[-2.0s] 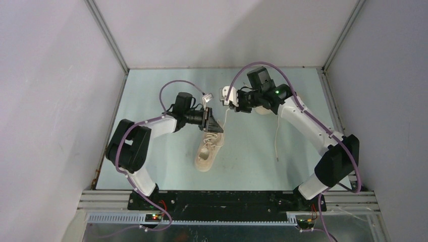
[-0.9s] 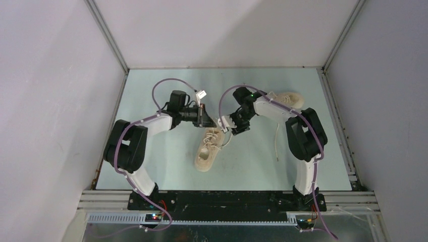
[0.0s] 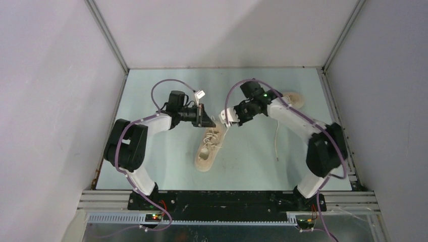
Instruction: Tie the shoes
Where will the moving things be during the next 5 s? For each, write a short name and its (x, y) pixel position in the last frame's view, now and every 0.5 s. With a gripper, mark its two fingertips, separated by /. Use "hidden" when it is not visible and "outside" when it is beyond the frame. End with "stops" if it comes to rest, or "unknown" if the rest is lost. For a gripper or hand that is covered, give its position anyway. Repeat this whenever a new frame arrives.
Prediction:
robot's left gripper: (216, 126)/(216, 126) (222, 133)/(223, 133) (226, 132)/(227, 132) (227, 131)/(227, 131) (224, 131)/(225, 132) (224, 126)/(225, 126) (223, 129)/(223, 129) (220, 127)/(220, 127) (220, 126)/(220, 126) (212, 122)/(212, 122) (210, 120)/(210, 120)
robot's right gripper: (234, 119)/(234, 119) (227, 117)/(227, 117) (224, 114)/(224, 114) (221, 115)/(221, 115) (219, 113)/(219, 113) (218, 112)/(218, 112) (221, 110)/(221, 110) (223, 107)/(223, 107) (226, 110)/(226, 110) (230, 127)/(237, 126) (227, 134)/(233, 134)

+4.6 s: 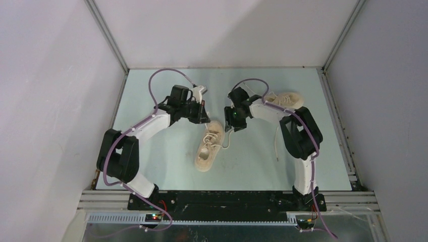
robot's left gripper: (210, 121)/(210, 121) (210, 119)/(210, 119) (213, 121)/(213, 121) (222, 127)/(222, 128) (221, 134)/(222, 136) (223, 133)/(223, 134) (223, 134)/(224, 136) (227, 131)/(227, 131) (223, 128)/(223, 128) (220, 127)/(220, 127) (219, 127)/(219, 127)
robot's right gripper: (227, 130)/(234, 130) (226, 136)/(230, 136) (229, 128)/(229, 128) (219, 114)/(219, 114) (220, 111)/(220, 111) (220, 118)/(220, 118) (220, 120)/(220, 120) (218, 117)/(218, 117) (225, 118)/(230, 117) (228, 135)/(230, 126) (224, 131)/(225, 124)

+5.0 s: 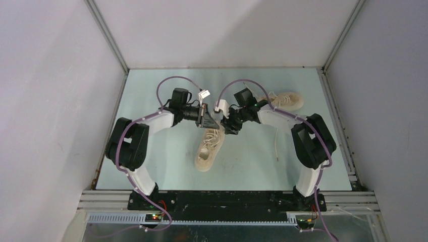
robot's left gripper: (219, 127)/(219, 127) (219, 127)/(219, 127) (215, 129)/(215, 129) (216, 128)/(216, 128) (215, 127)/(215, 127) (214, 128)/(214, 128) (211, 132)/(211, 132) (209, 133)/(209, 133) (208, 132)/(208, 132) (209, 128)/(209, 128) (207, 122)/(207, 122)
robot's right gripper: (225, 133)/(227, 125) (221, 128)/(221, 128) (221, 126)/(221, 126) (210, 135)/(210, 135) (209, 138)/(209, 138) (215, 140)/(215, 139) (218, 145)/(217, 139) (227, 144)/(227, 139) (219, 147)/(219, 141) (221, 143)/(221, 143) (234, 148)/(234, 148)

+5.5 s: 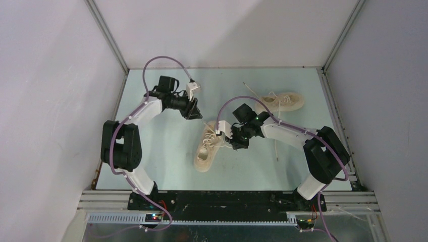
robot's left gripper: (200, 113)/(203, 117) (203, 123)/(201, 129) (211, 127)/(209, 132) (209, 126)/(209, 126) (175, 130)/(175, 130) (162, 127)/(162, 127) (180, 131)/(180, 131) (199, 148)/(199, 148) (202, 151)/(202, 151) (191, 145)/(191, 145) (172, 144)/(172, 144)
robot's right gripper: (234, 148)/(234, 148) (232, 147)/(232, 147) (232, 148)/(232, 148) (235, 149)/(235, 149) (247, 146)/(247, 146) (266, 152)/(266, 152) (263, 148)/(264, 147) (234, 152)/(237, 147) (231, 145)/(233, 139) (233, 149)/(229, 141) (239, 138)/(239, 138)

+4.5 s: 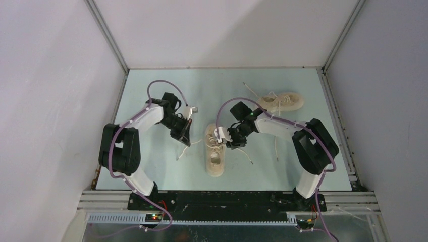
robot's left gripper: (190, 145)/(190, 145) (171, 145)/(171, 145) (164, 147)/(164, 147) (175, 144)/(175, 144) (181, 138)/(181, 138) (179, 135)/(179, 135) (178, 133)/(178, 133) (180, 138)/(180, 138) (200, 131)/(200, 131) (208, 131)/(208, 131) (208, 134)/(208, 134)
robot's right gripper: (232, 148)/(230, 143) (239, 138)/(239, 138) (240, 141)/(240, 141) (238, 140)/(238, 132) (207, 149)/(205, 140) (194, 143)/(193, 135) (195, 140)/(195, 139) (197, 134)/(197, 134) (199, 128)/(199, 128) (205, 126)/(205, 126) (210, 123)/(210, 123)

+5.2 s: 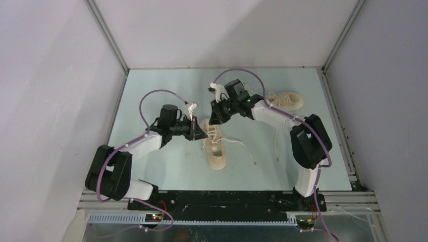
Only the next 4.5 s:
robot's left gripper: (207, 136)/(207, 136) (206, 138)/(206, 138) (208, 141)/(209, 142) (212, 134)/(215, 138) (208, 135)/(213, 140) (203, 120)/(211, 127) (214, 124)/(220, 131) (213, 128)/(217, 132) (216, 132)/(218, 135) (214, 136)/(216, 138)
robot's right gripper: (210, 124)/(210, 123) (210, 127)/(213, 125) (215, 125)/(215, 125) (215, 122)/(215, 122) (216, 121)/(216, 121) stops

